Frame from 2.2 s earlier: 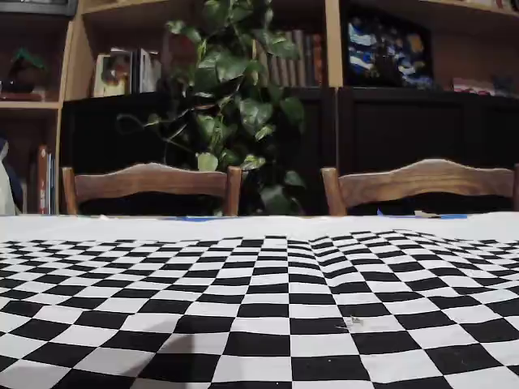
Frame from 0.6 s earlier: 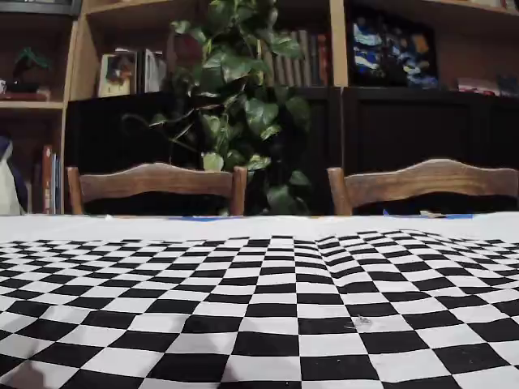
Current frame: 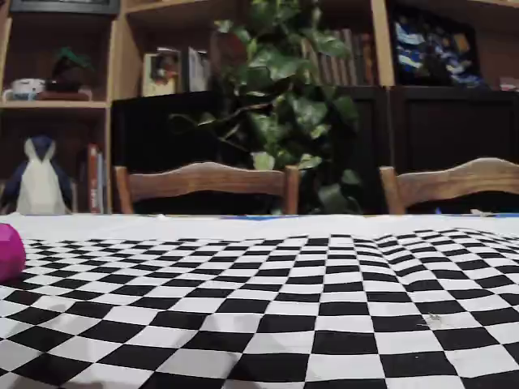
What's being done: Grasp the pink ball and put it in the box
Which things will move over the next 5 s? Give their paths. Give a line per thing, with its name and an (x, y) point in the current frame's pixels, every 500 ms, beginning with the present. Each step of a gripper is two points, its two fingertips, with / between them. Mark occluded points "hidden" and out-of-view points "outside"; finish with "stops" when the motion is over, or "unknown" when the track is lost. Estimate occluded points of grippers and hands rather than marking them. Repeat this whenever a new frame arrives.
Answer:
pink faceted ball: (2, 253) (81, 252) (160, 252) (224, 251) (224, 251) (225, 251) (226, 251) (226, 251) (221, 251) (220, 250) (226, 250)
white robot gripper: outside outside outside outside outside (151, 78)/(322, 72) (157, 93)/(319, 88) (164, 109)/(316, 105) (173, 131)/(314, 128) (178, 159)/(312, 157) (182, 176)/(310, 174)

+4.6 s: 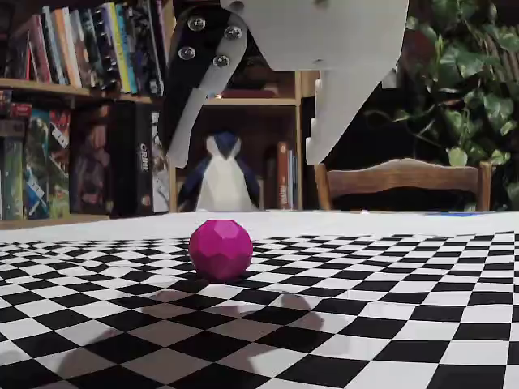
pink faceted ball: (221, 250) (228, 250) (234, 250) (240, 250) (239, 249) (239, 249) (243, 249) (247, 249) stops
white robot gripper: (179, 165)/(311, 163) (183, 178)/(310, 176) (187, 191)/(309, 190) (191, 204)/(308, 202) (195, 213)/(307, 211) (198, 222)/(306, 221) (200, 231)/(306, 229) (201, 240)/(306, 238) (202, 244)/(305, 243) stops

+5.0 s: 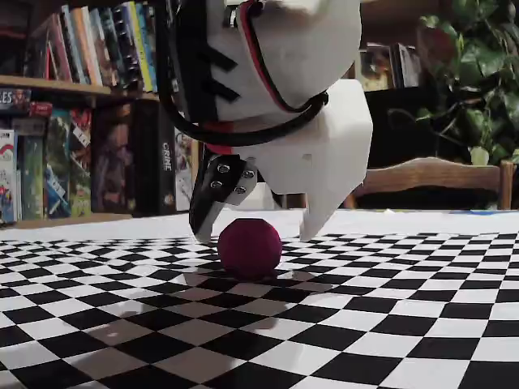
pink faceted ball: (249, 249) (249, 249) (249, 249) (252, 249) (258, 248) (264, 248) (267, 230) (271, 211) (273, 184) (272, 145) (272, 108)
white robot gripper: (205, 241)/(304, 240) (205, 244)/(304, 242) (205, 246)/(305, 245) (210, 248)/(305, 246) (219, 250)/(305, 248) (227, 252)/(305, 249) (230, 234)/(307, 231) (233, 216)/(309, 213) (234, 190)/(311, 186) (231, 152)/(313, 148) (228, 117)/(314, 113)

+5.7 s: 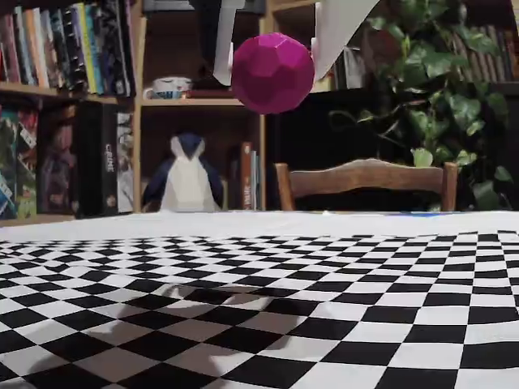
pink faceted ball: (272, 73) (272, 52) (271, 30) (270, 12) (270, 9) (270, 6) (270, 3) (270, 3) (270, 6) (270, 9) (270, 12)
white robot gripper: (226, 83)/(317, 78) (223, 62)/(318, 57) (220, 40)/(319, 36) (217, 23)/(321, 18) (216, 20)/(322, 15) (216, 17)/(323, 12) (215, 15)/(324, 9) (213, 15)/(325, 10) (212, 17)/(326, 11) (211, 20)/(327, 14) (210, 24)/(327, 17)

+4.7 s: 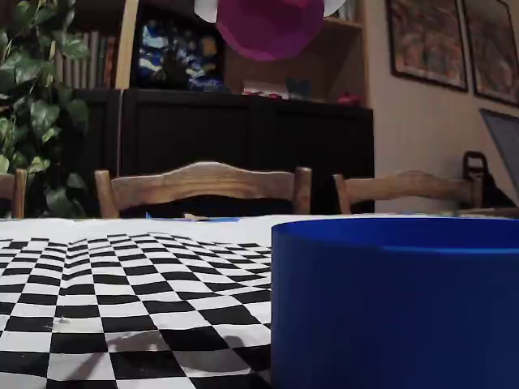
pink faceted ball: (270, 10) (270, 14) (270, 18) (270, 33) (269, 50) (269, 64) (269, 79) (269, 100) (269, 122) (269, 126) (269, 126)
white robot gripper: (211, 21)/(327, 15) (210, 25)/(327, 19) (209, 29)/(328, 23) (208, 44)/(329, 38) (206, 61)/(331, 55) (204, 76)/(332, 70) (203, 91)/(334, 85) (200, 113)/(337, 107) (198, 135)/(339, 129) (197, 139)/(340, 133) (197, 139)/(340, 133)

